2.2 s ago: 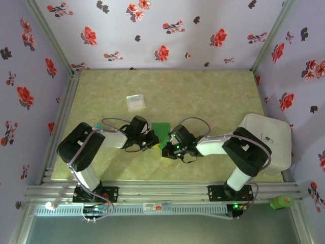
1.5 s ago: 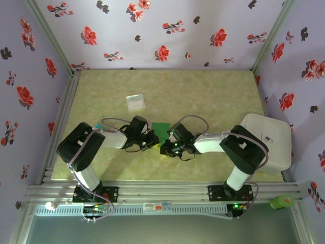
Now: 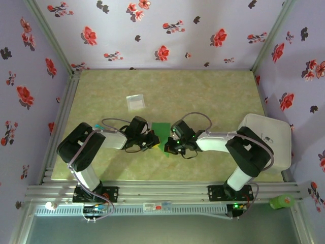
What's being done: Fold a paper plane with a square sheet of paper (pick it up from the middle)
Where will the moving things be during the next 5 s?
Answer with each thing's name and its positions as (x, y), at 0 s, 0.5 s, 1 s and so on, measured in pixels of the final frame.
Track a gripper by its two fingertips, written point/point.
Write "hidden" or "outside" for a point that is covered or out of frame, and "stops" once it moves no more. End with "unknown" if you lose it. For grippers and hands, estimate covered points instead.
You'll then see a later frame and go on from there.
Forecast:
robot's left gripper: (160, 143)/(160, 143) (160, 137)/(161, 137) (164, 144)/(164, 144) (160, 142)/(161, 142) (153, 136)/(154, 135) (147, 131)/(149, 130) (157, 136)/(159, 135) (157, 138)/(158, 138) stops
robot's right gripper: (166, 150)/(166, 150) (167, 151)/(167, 151) (167, 150)/(167, 150) (167, 150)/(167, 150) (167, 149)/(167, 149) (167, 149)/(167, 149) (167, 150)/(167, 150) (164, 148)/(164, 148) (159, 146)/(159, 146) (163, 150)/(163, 150) (168, 152)/(169, 152)

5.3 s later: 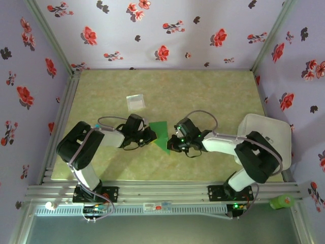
robot's left gripper: (156, 138)/(157, 138) (156, 138)/(157, 138) (156, 142)/(158, 140) (146, 134)/(149, 131) (144, 136)/(147, 133) (144, 137)/(148, 133) (147, 137)/(151, 132) (150, 136)/(154, 132) (152, 136)/(156, 132) stops
robot's right gripper: (168, 147)/(168, 147) (171, 153)/(172, 153) (179, 145)/(182, 145) (169, 139)/(173, 140) (169, 140)/(170, 140) (169, 139)/(169, 139) (170, 138)/(170, 138) stops

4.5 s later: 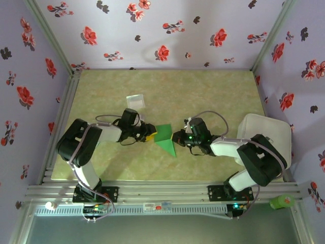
green folded paper: (164, 138) (165, 138) (165, 138) (165, 138) (165, 137) (166, 137) (166, 137) (166, 138) (166, 138) (163, 139) (154, 137)
robot's left gripper: (154, 136)/(157, 132) (154, 135)/(158, 132) (153, 136)/(157, 132) (153, 136)/(157, 132) (154, 135)/(159, 131) (155, 136)/(159, 132) (157, 135)/(160, 132) (158, 133)/(159, 132) (159, 132)/(159, 131) (155, 130)/(155, 130) (147, 134)/(147, 134)
robot's right gripper: (172, 138)/(172, 138) (173, 137)/(173, 137) (171, 140)/(173, 141) (171, 138)/(171, 138) (171, 138)/(171, 138) (171, 137)/(171, 137) (171, 138)/(171, 138) (171, 138)/(171, 138) (172, 138)/(173, 139) (177, 132)/(182, 135) (164, 148)/(171, 144)

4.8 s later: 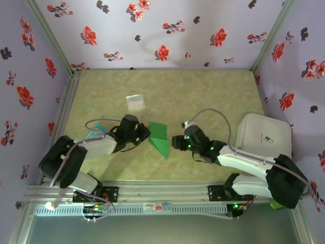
green folded paper: (158, 138) (147, 136) (146, 137) (146, 137) (147, 137) (148, 137) (149, 137) (149, 138) (149, 137) stops
robot's left gripper: (150, 133)/(150, 132) (143, 131)/(143, 131) (142, 132)/(142, 132) (142, 132)/(142, 132) (136, 134)/(142, 127) (139, 134)/(145, 128) (142, 129)/(144, 128) (144, 128)/(144, 128) (144, 128)/(144, 127) (139, 126)/(143, 122) (137, 126)/(141, 121)
robot's right gripper: (174, 139)/(181, 138) (158, 152)/(163, 147) (154, 149)/(159, 145) (155, 147)/(157, 145) (158, 146)/(159, 145) (159, 146)/(160, 145) (159, 145)/(161, 144) (160, 148)/(163, 146) (161, 146)/(162, 146) (158, 143)/(158, 143) (157, 142)/(157, 142)

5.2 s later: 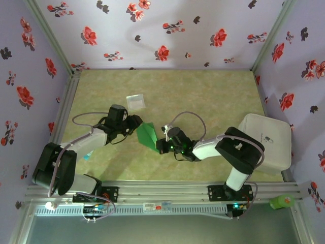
robot's left gripper: (137, 126)/(141, 121) (137, 126)/(141, 122) (139, 127)/(142, 124) (144, 127)/(146, 125) (148, 129)/(149, 127) (149, 130)/(150, 128) stops

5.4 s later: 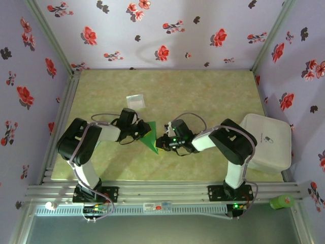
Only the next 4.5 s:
robot's right gripper: (155, 146)/(156, 146) (156, 148)/(157, 149) (157, 150)/(157, 150) (157, 151)/(157, 151) (157, 151)/(160, 152) (155, 143)/(156, 143) (152, 145)/(153, 145) (155, 148)/(155, 148) (158, 153)/(158, 153) (161, 152)/(161, 152)

